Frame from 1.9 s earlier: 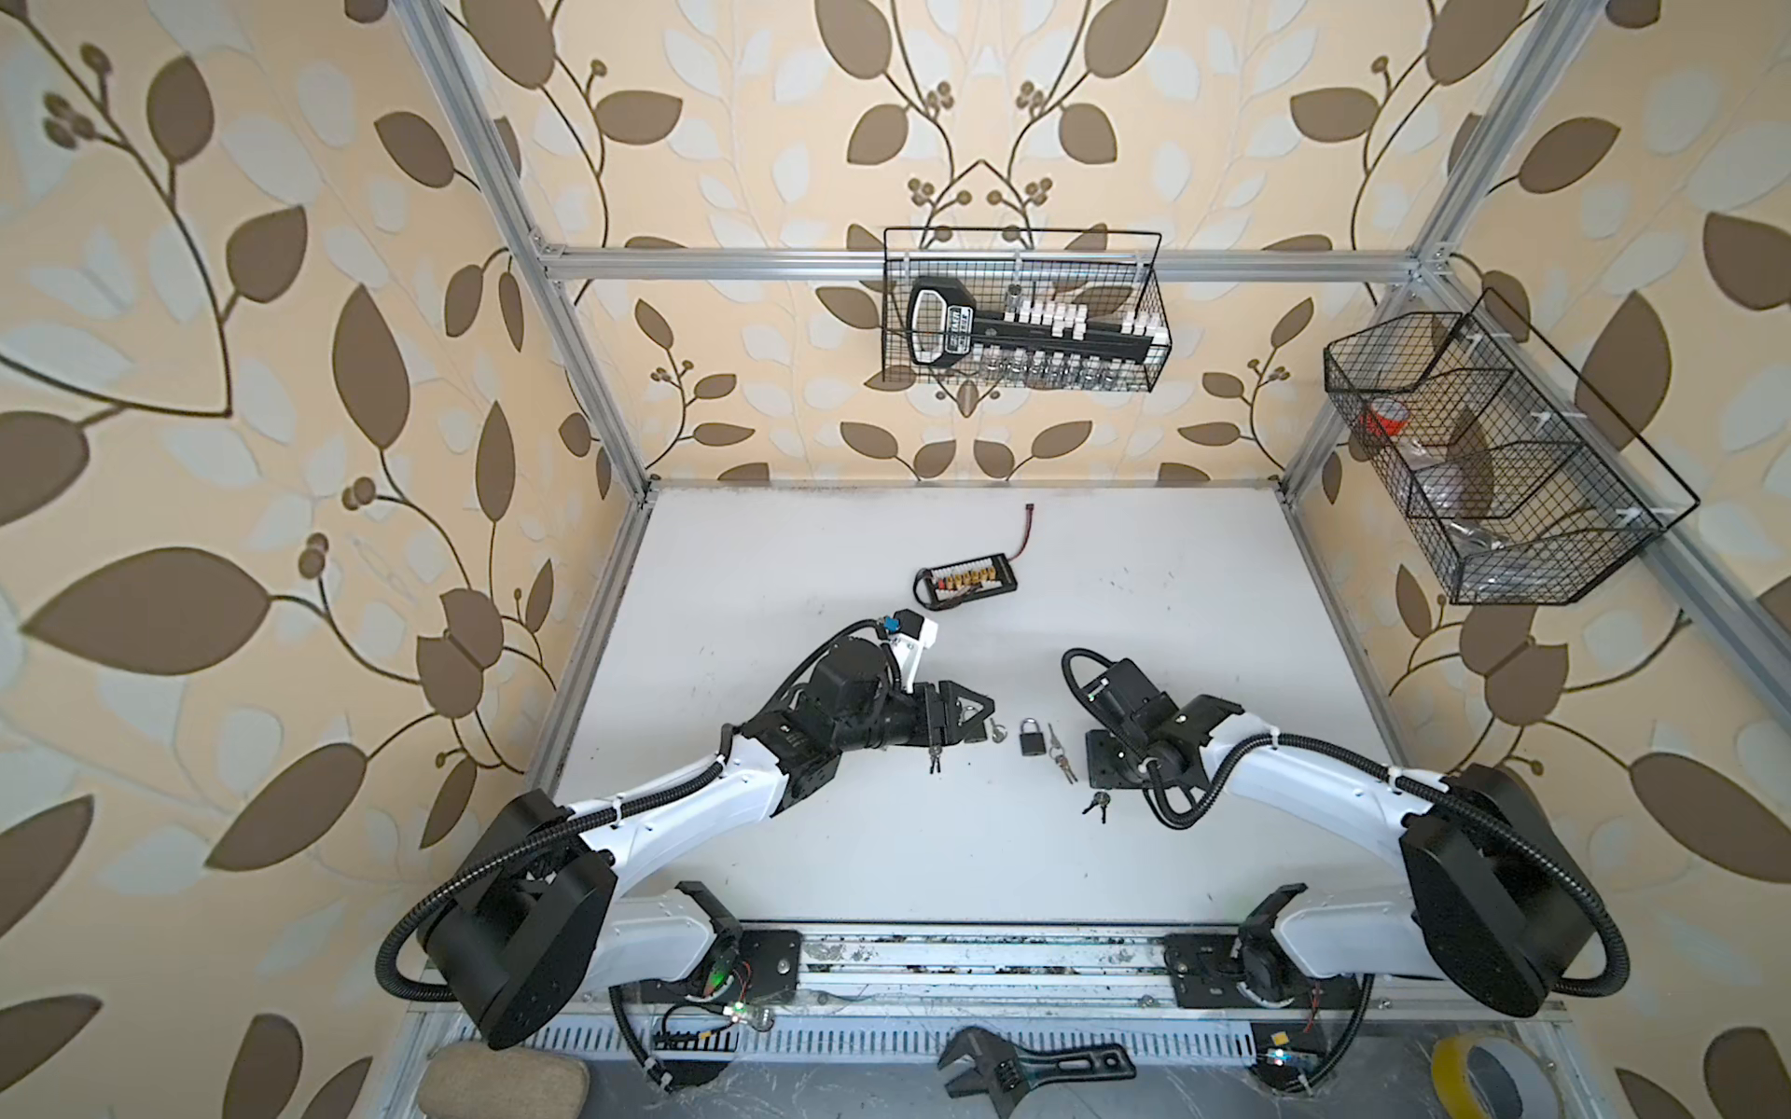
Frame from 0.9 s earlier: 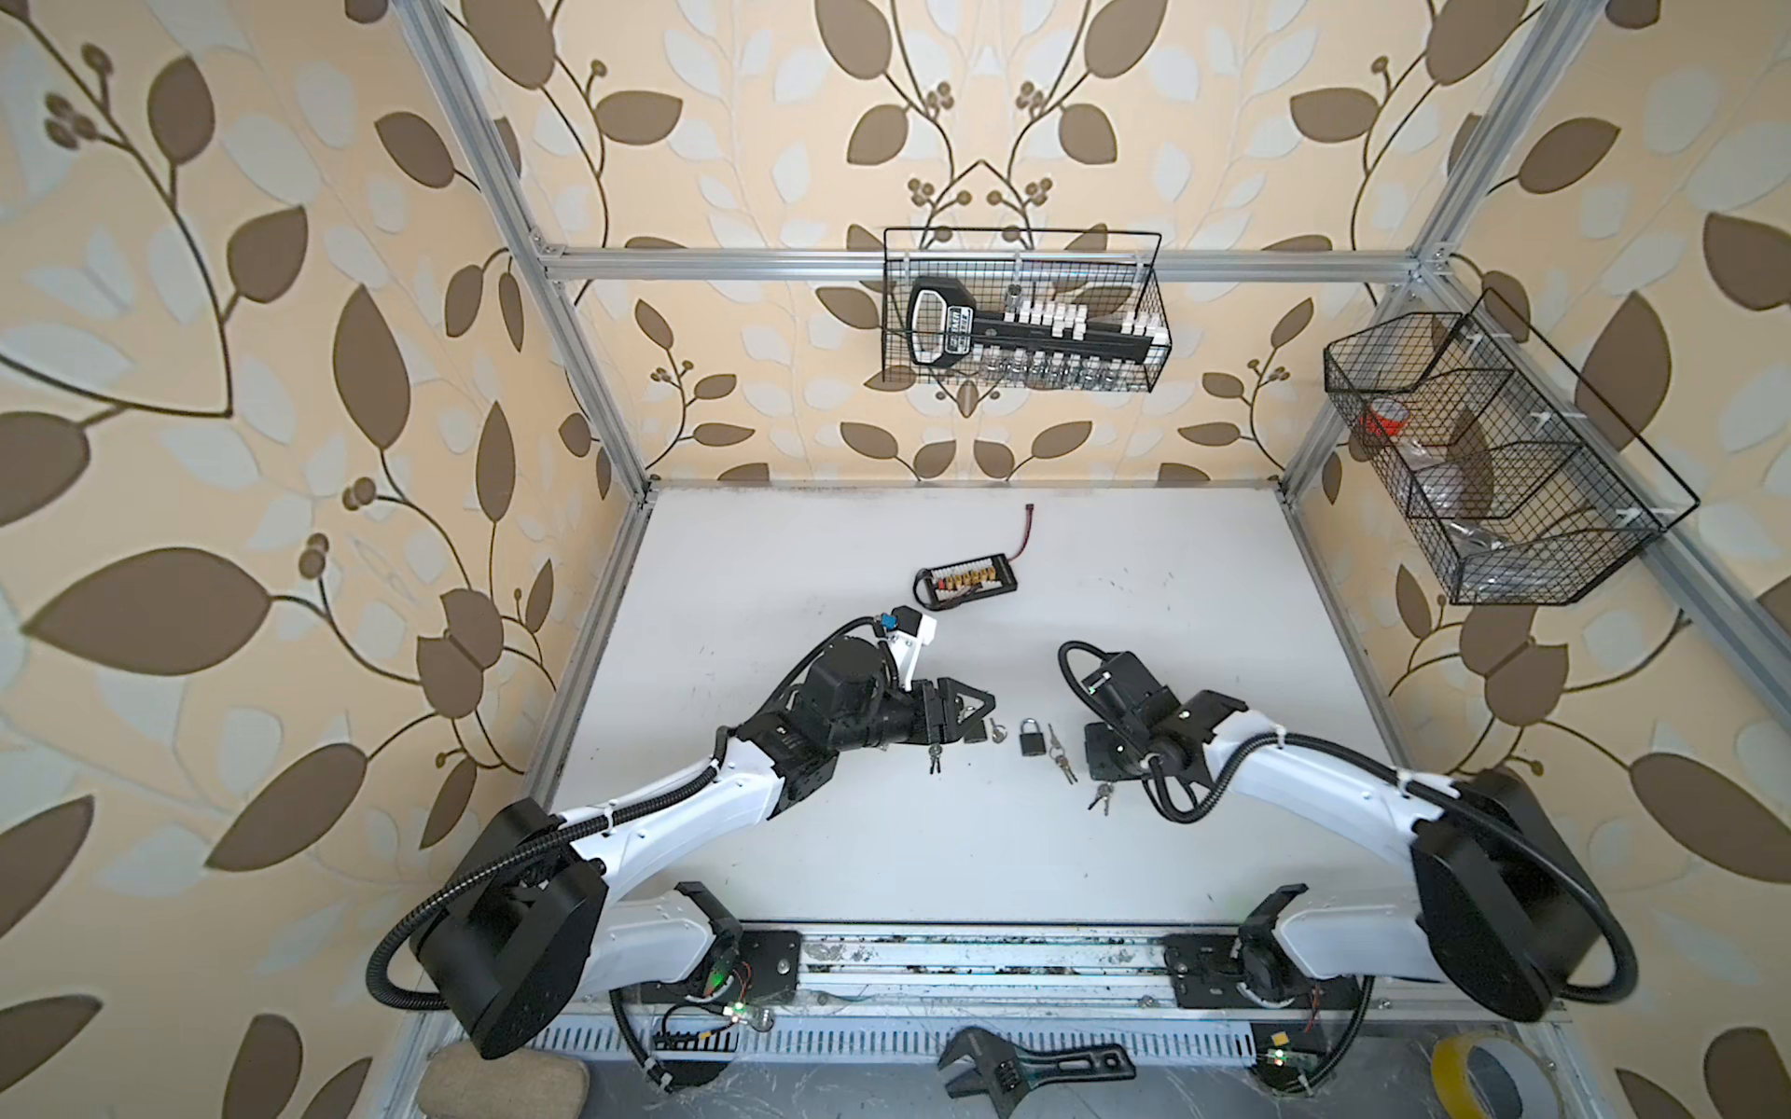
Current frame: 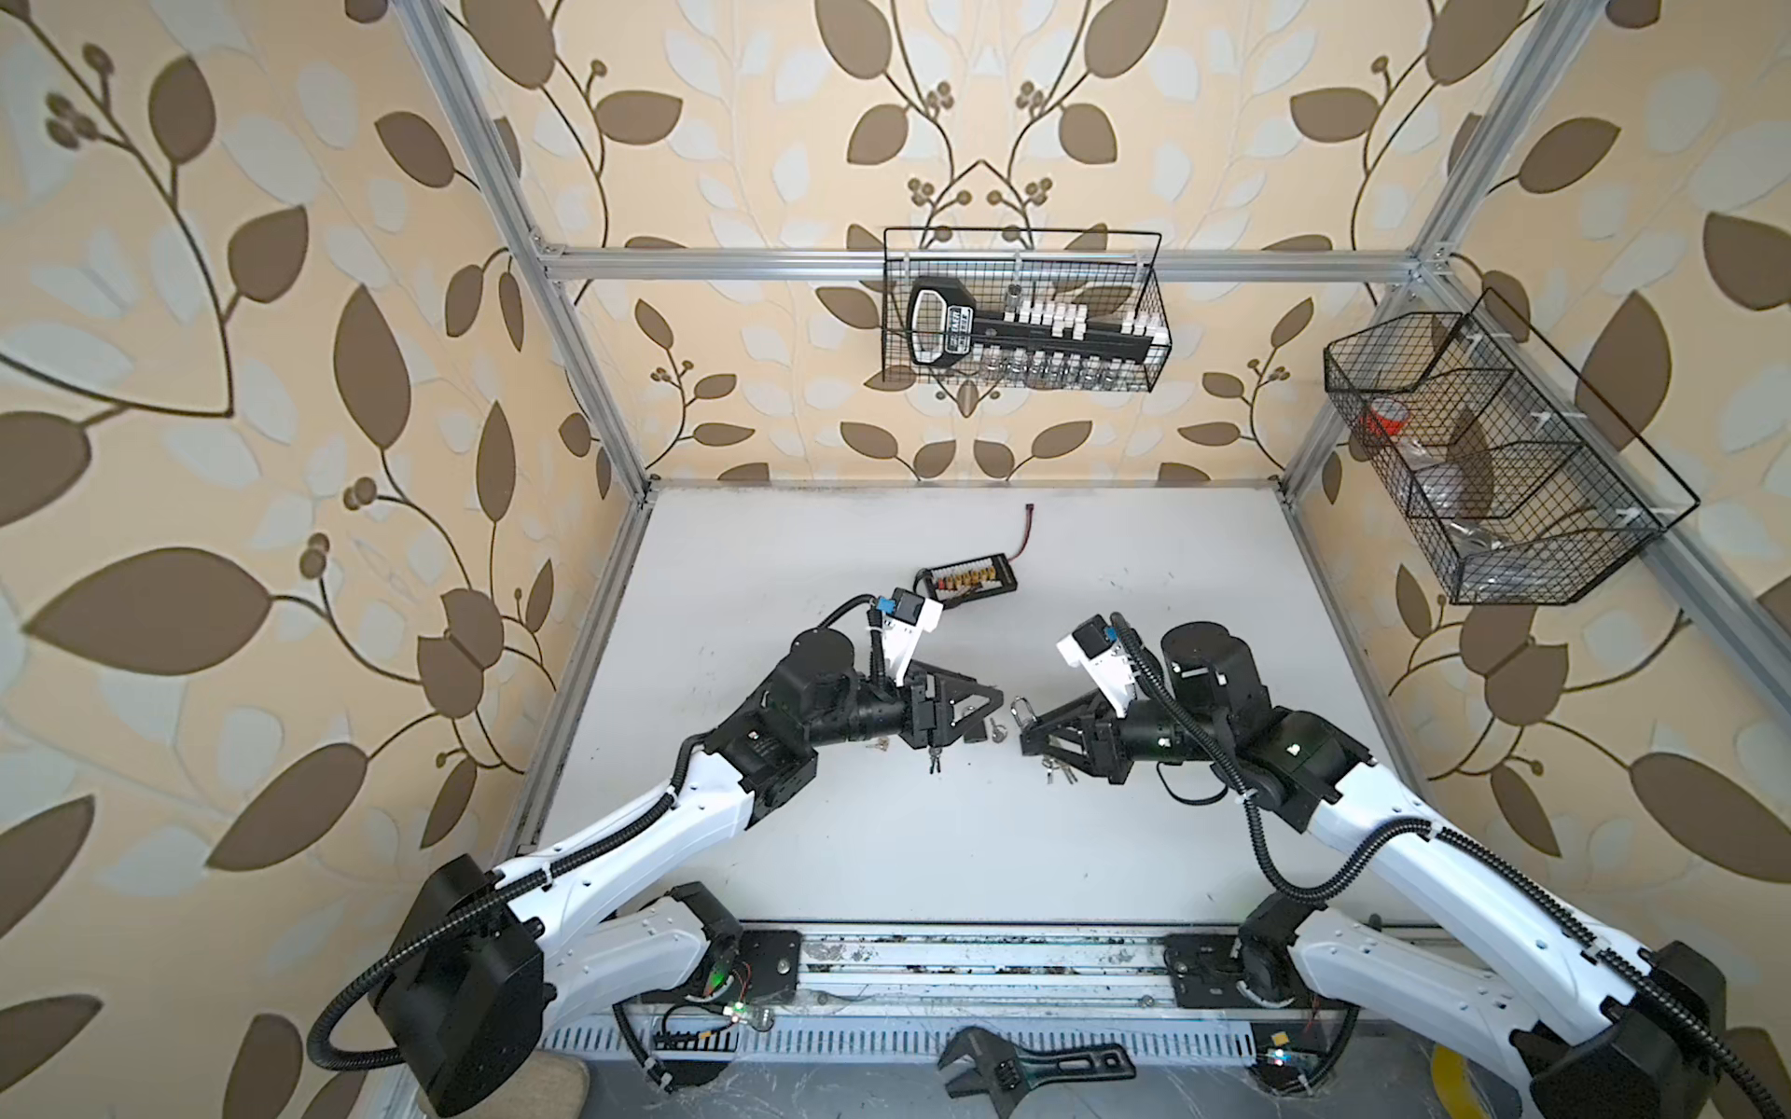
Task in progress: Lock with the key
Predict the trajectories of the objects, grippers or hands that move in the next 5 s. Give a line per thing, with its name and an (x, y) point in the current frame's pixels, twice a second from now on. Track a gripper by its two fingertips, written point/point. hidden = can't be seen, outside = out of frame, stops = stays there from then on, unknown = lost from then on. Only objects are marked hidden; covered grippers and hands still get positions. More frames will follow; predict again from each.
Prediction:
black padlock: (1030, 725) (1027, 730) (1027, 730) (1027, 730) (1021, 727) (1027, 699) (1037, 666) (1047, 656) stops
silver keys on a ring: (1052, 764) (1041, 767) (1041, 767) (1044, 767) (1041, 761) (1052, 730) (1063, 693) (1067, 692) (1080, 697) stops
robot's left gripper: (978, 686)/(1001, 698) (993, 687)/(1010, 713) (1005, 703)/(1017, 718) (1015, 710)/(1020, 715) (1020, 705)/(1021, 707) (1024, 685)/(1025, 686) (1027, 651)/(1028, 652) (1039, 646)/(1040, 647) stops
robot's right gripper: (1029, 737)/(1037, 726) (1022, 743)/(1025, 728) (1022, 747)/(1026, 732) (1023, 746)/(1027, 731) (1027, 740)/(1038, 712) (1070, 701)/(1104, 656) (1094, 640)/(1101, 614) (1073, 670)/(1077, 631) (1060, 667)/(1062, 641) (1056, 666)/(1058, 653) (1059, 666)/(1060, 659)

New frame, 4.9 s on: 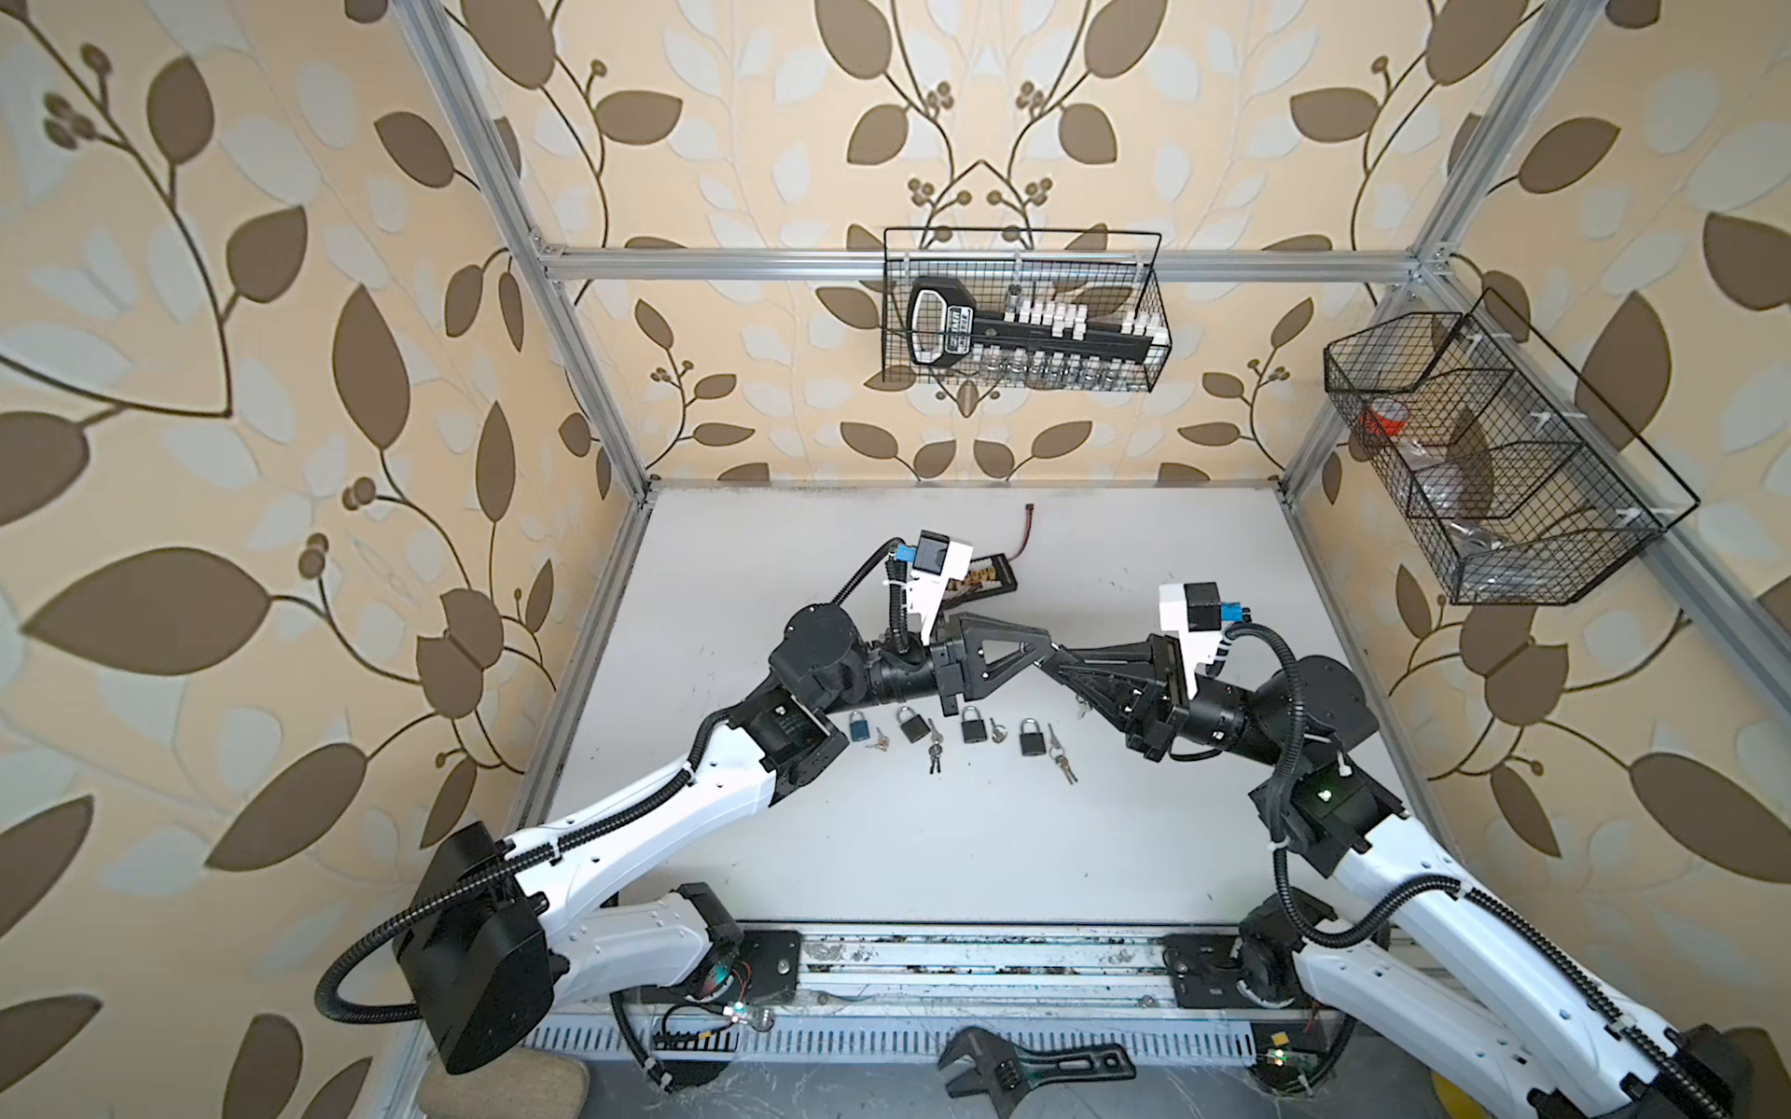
robot's left gripper: (1046, 637)/(1047, 639) (1035, 631)/(1040, 641) (1006, 637)/(1023, 659) (1009, 665)/(1023, 698) (1030, 679)/(1037, 704) (1034, 683)/(1039, 700) (1036, 687)/(1037, 689) (1035, 676)/(1036, 678) (1035, 676)/(1036, 678) (1034, 676)/(1035, 678) (1057, 683)/(1058, 686)
robot's right gripper: (1059, 666)/(1060, 659) (1060, 658)/(1060, 652) (1068, 645)/(1069, 639) (1066, 679)/(1064, 674) (1065, 693)/(1063, 688) (1063, 692)/(1060, 687) (1064, 692)/(1061, 687) (1072, 701)/(1061, 665) (1062, 688)/(1056, 665) stops

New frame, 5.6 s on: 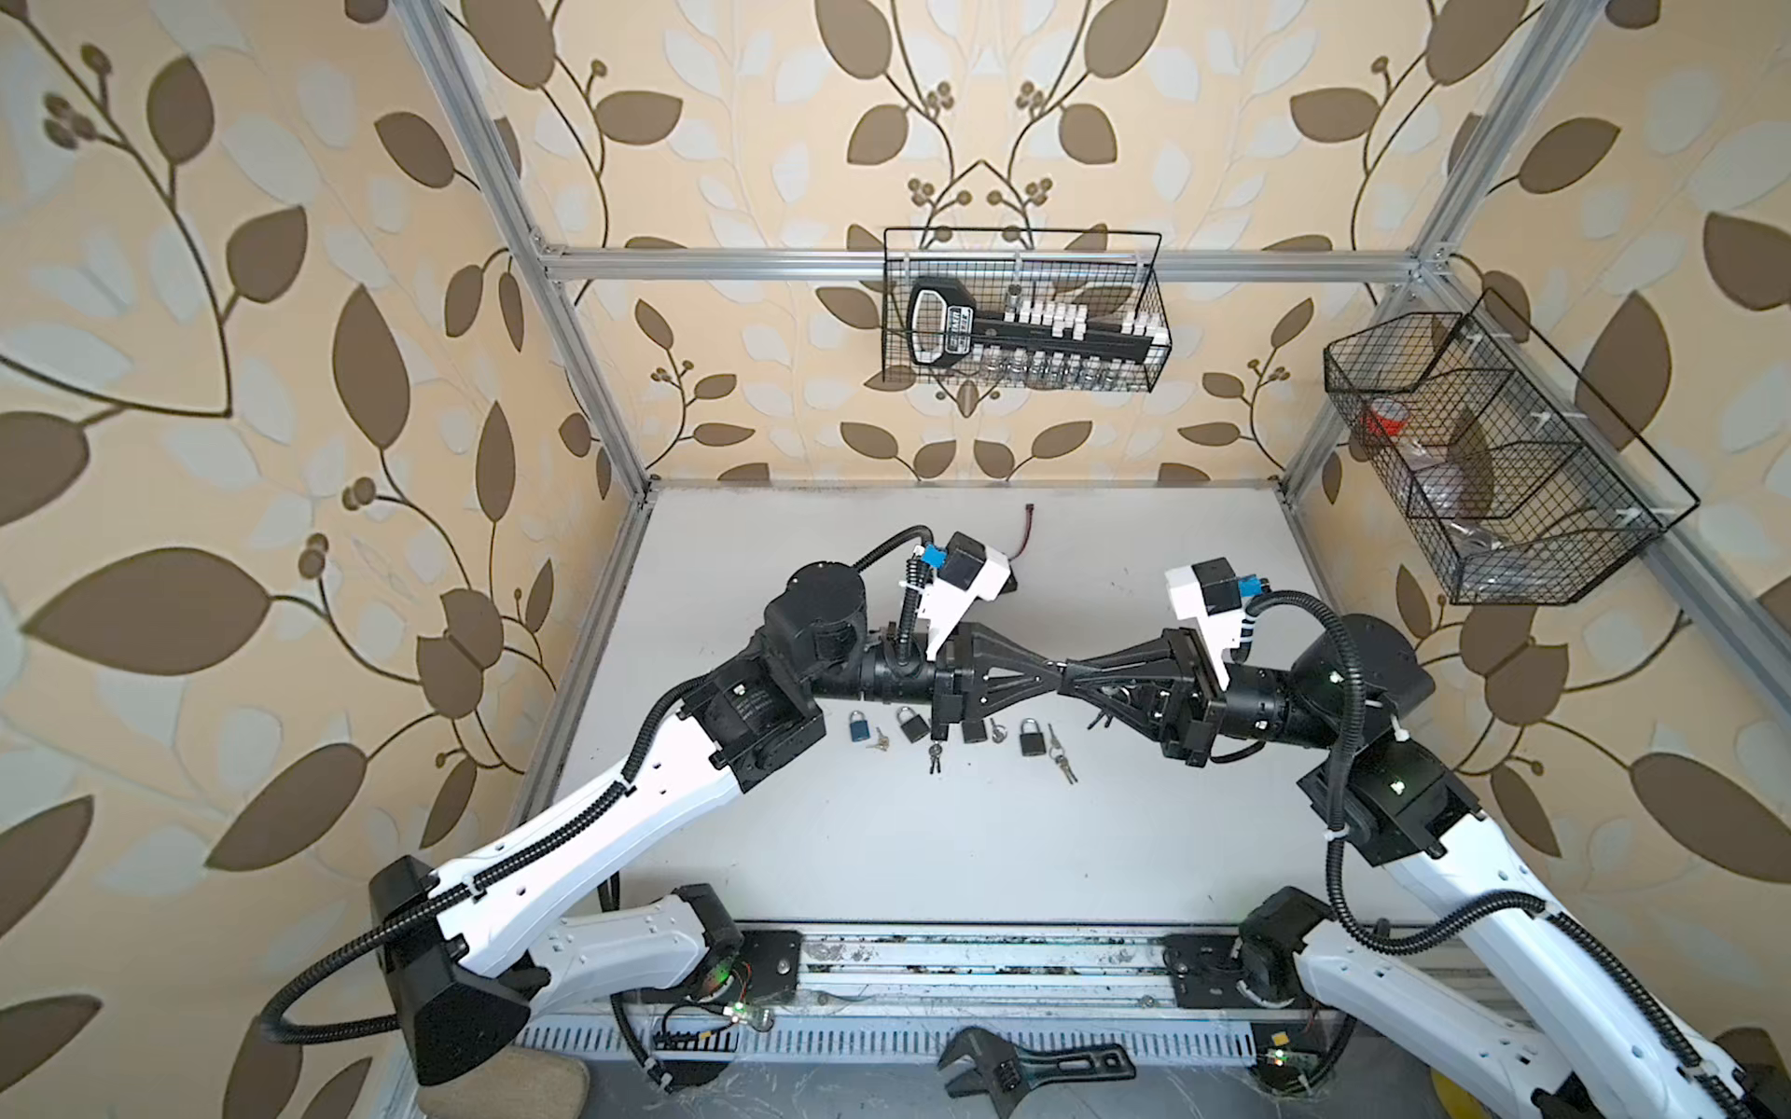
black padlock: (1072, 674) (1069, 685) (1055, 688) (1058, 691) (1063, 688) (1068, 681) (1050, 695) (1038, 685) stops
robot's left gripper: (1065, 683)/(1066, 686) (1058, 688)/(1058, 691) (1029, 682)/(1038, 711) (1038, 694)/(1039, 698) (1054, 693)/(1054, 696) (1057, 684)/(1058, 687) (1032, 693)/(1033, 695) (1016, 682)/(1017, 684) stops

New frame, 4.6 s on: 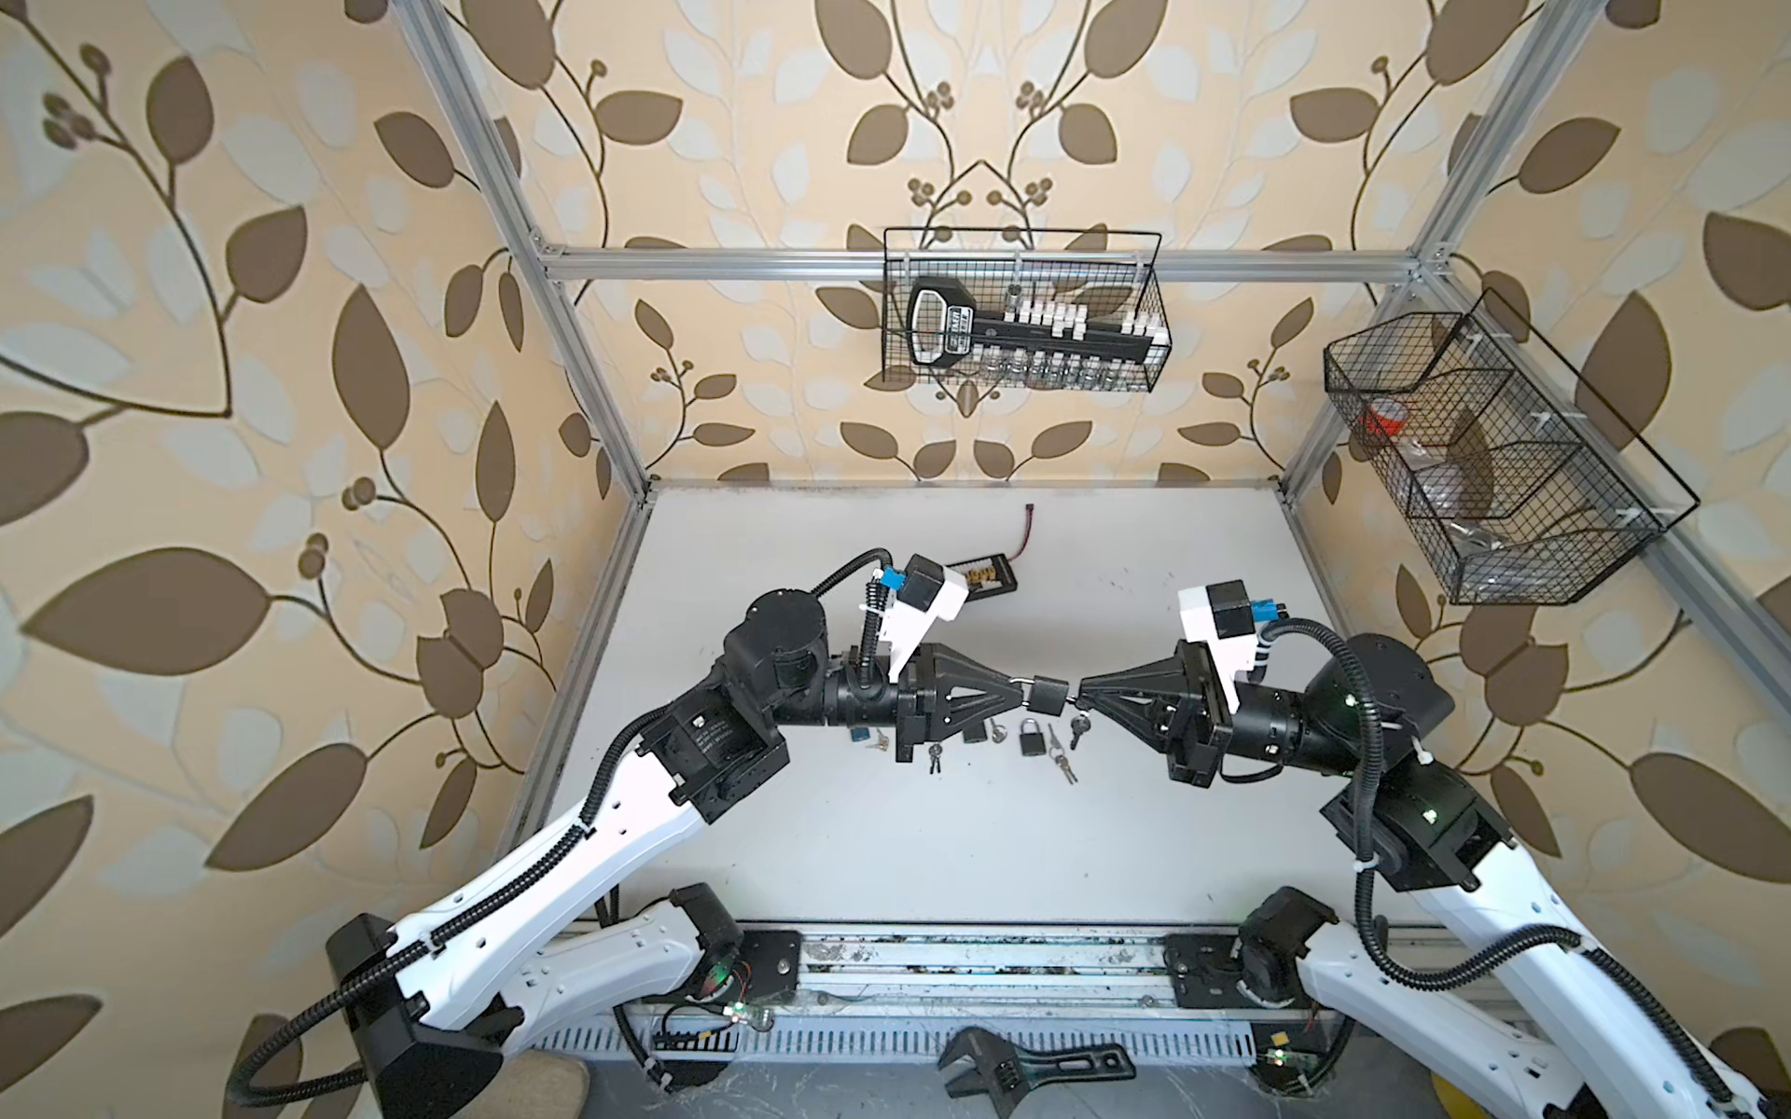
black padlock: (1038, 694) (1027, 688) (1016, 683) (1063, 714) (1105, 763) (1104, 765) (1099, 746) stops
silver keys on a ring: (1080, 722) (1091, 708) (1133, 691) (1139, 724) (1181, 732) (1173, 730) (1174, 730) (1166, 736) (1150, 758) stops
robot's left gripper: (1018, 689)/(1018, 691) (1008, 689)/(1009, 691) (999, 683)/(1000, 686) (1061, 715)/(1062, 717) (1104, 762)/(1105, 763) (1099, 766)/(1100, 767) (1097, 741)/(1099, 743) (1086, 722)/(1103, 733) (1082, 670)/(1115, 691) (986, 671)/(1038, 700) (834, 665)/(906, 690)
robot's right gripper: (1082, 688)/(1083, 686) (1096, 690)/(1096, 689) (1140, 661)/(1141, 660) (1141, 696)/(1142, 696) (1192, 715)/(1193, 716) (1188, 714)/(1189, 715) (1185, 714)/(1187, 715) (1181, 716)/(1182, 716) (1160, 743)/(1160, 744) (1142, 715)/(1159, 729) (1177, 666)/(1226, 697)

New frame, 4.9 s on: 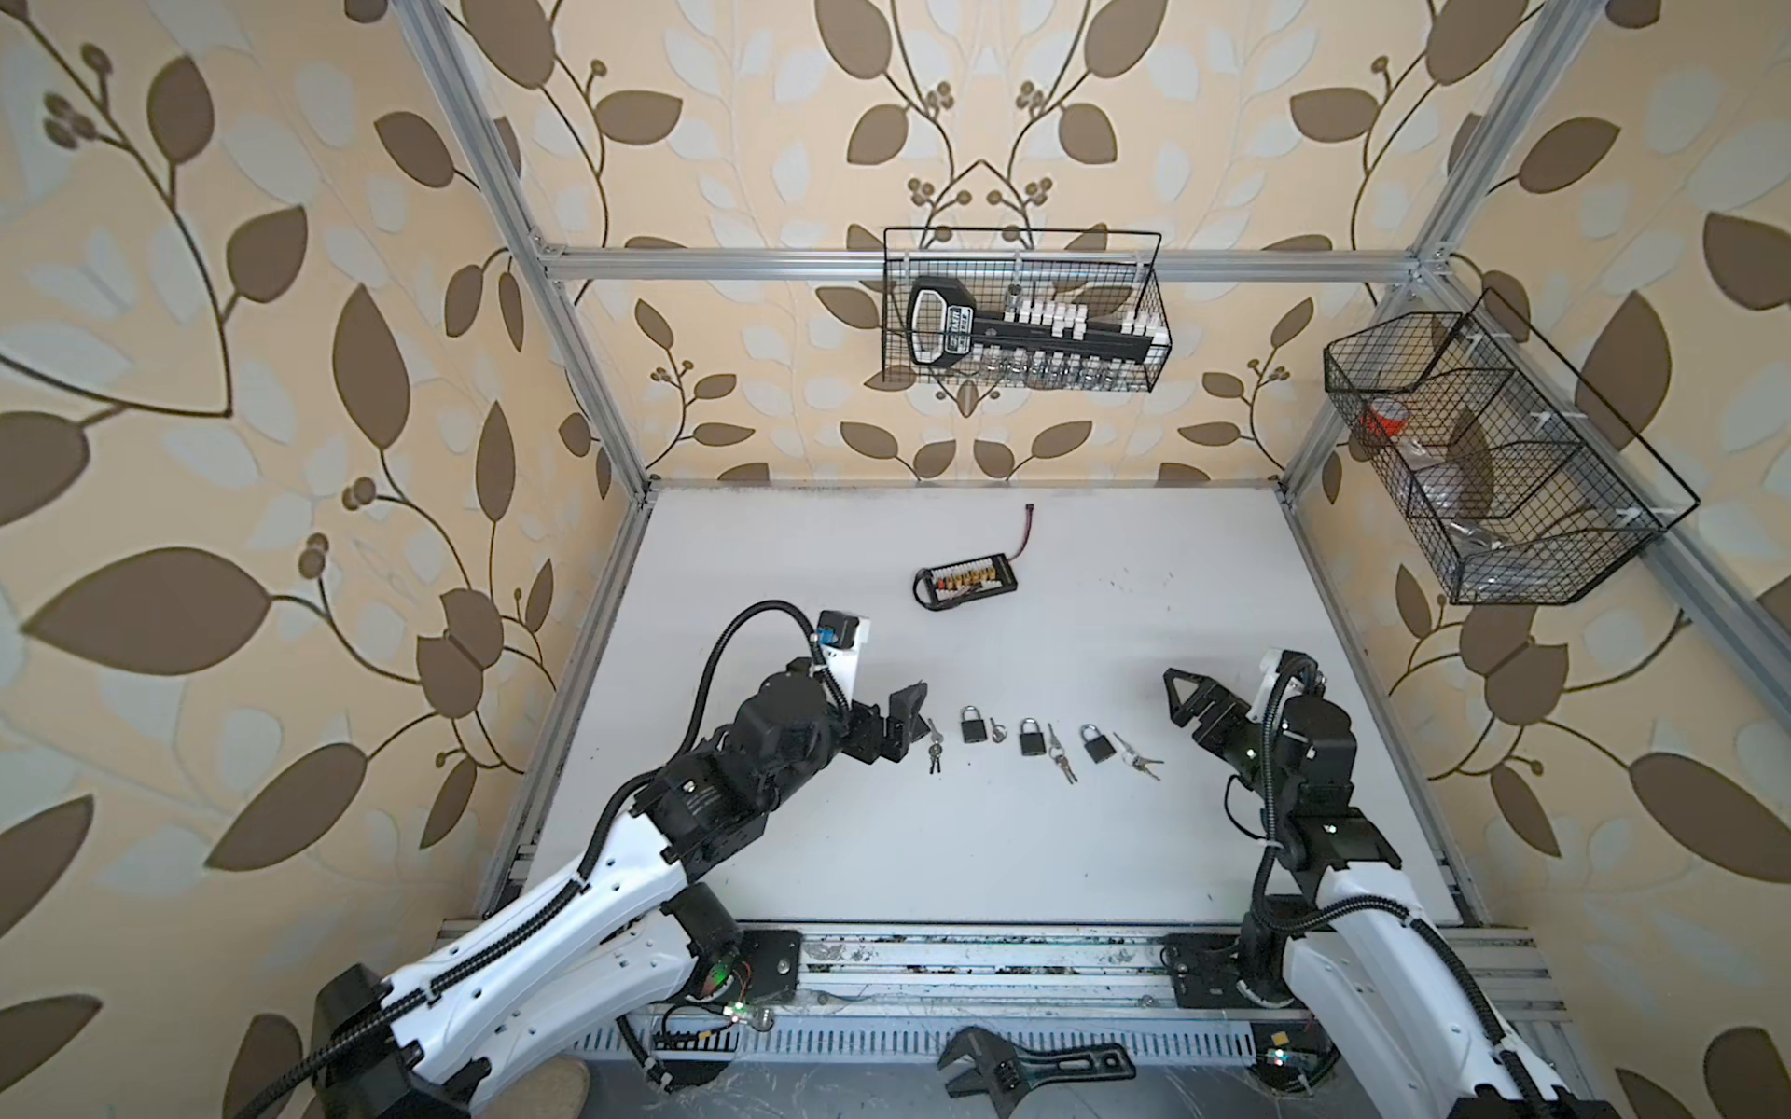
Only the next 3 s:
robot's left gripper: (856, 663)/(926, 690) (785, 666)/(862, 685) (728, 688)/(802, 694) (738, 664)/(805, 670) stops
robot's right gripper: (1169, 674)/(1215, 704) (1202, 637)/(1262, 668) (1187, 637)/(1259, 649) (1174, 649)/(1244, 652) (1166, 638)/(1233, 639) stops

